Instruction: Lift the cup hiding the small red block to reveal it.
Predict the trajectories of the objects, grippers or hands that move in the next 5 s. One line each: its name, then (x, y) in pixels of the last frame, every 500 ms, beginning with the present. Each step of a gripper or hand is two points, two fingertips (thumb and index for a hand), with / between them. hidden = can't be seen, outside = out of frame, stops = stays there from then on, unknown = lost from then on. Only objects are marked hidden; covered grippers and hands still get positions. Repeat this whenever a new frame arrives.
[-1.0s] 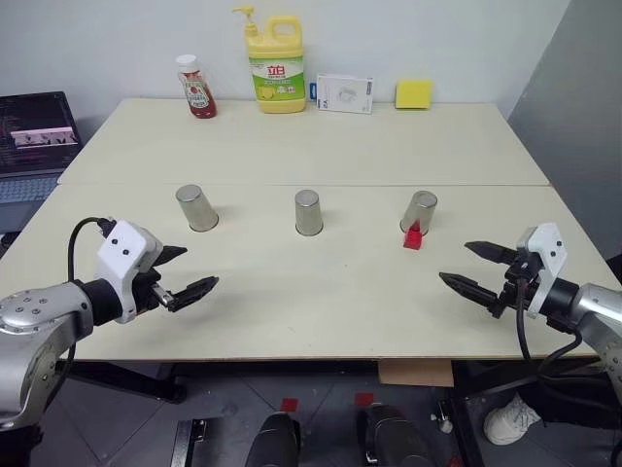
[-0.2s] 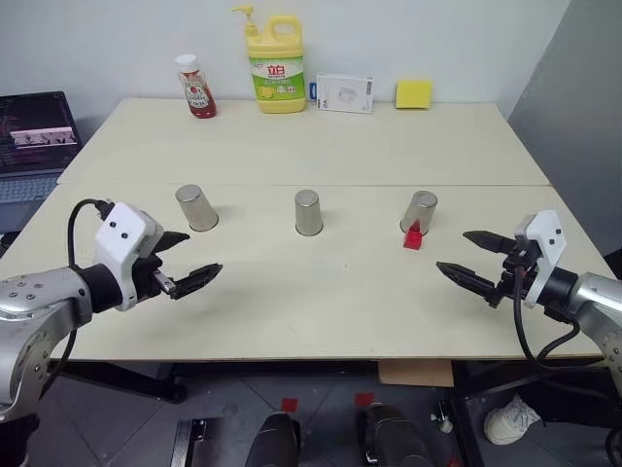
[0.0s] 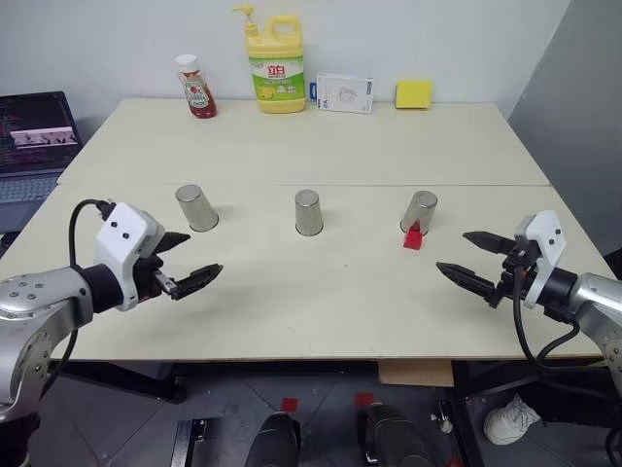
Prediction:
small red block: (413, 239) (413, 239) (413, 239) hidden hidden hidden hidden hidden hidden (311, 220) (311, 220)
steel cup: (419, 213) (419, 213) (419, 213) (372, 213) (325, 212) (309, 212) (309, 212) (309, 212) (306, 203) (284, 195) (242, 209)
steel cup: (308, 213) (308, 213) (308, 213) (350, 215) (392, 216) (410, 216) stops
left gripper: (191, 236)/(223, 267) (191, 245)/(224, 275) (189, 249)/(220, 277) (189, 249)/(219, 277) (189, 249)/(219, 277) (212, 223)/(241, 250) (275, 199)/(297, 223) (300, 194)/(321, 215) (302, 189)/(322, 205) (279, 182)/(299, 193) (236, 196)/(259, 204)
right gripper: (463, 234)/(436, 264) (460, 233)/(433, 263) (459, 230)/(433, 261) (456, 231)/(432, 262) (454, 233)/(430, 264) (430, 229)/(409, 266) (397, 240)/(380, 282) (398, 244)/(382, 287) (396, 244)/(381, 287) (394, 243)/(379, 285) (392, 242)/(376, 284)
hand on the left: outside outside (534, 175)/(509, 167) (444, 195)/(418, 189) (354, 216)/(327, 211) (435, 163)/(414, 161) outside outside outside outside outside
hand on the right: outside outside outside outside (393, 210)/(392, 232) (540, 146)/(537, 161) outside outside outside outside outside

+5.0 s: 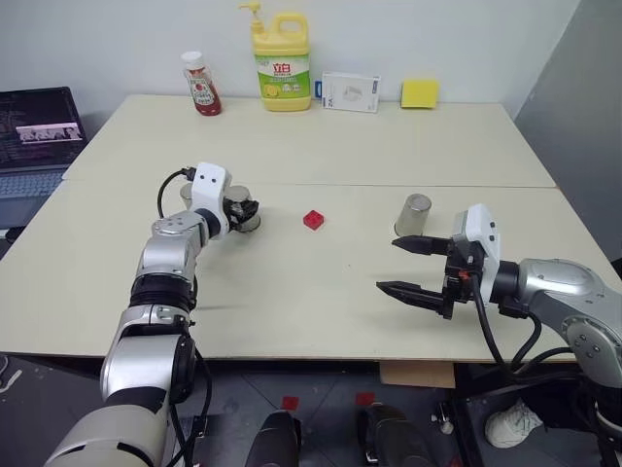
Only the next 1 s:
left gripper: (236, 196)/(259, 204) (229, 165)/(262, 180) (186, 189)/(218, 220)
right gripper: (392, 242)/(376, 284) (391, 240)/(375, 282) (409, 220)/(389, 260)

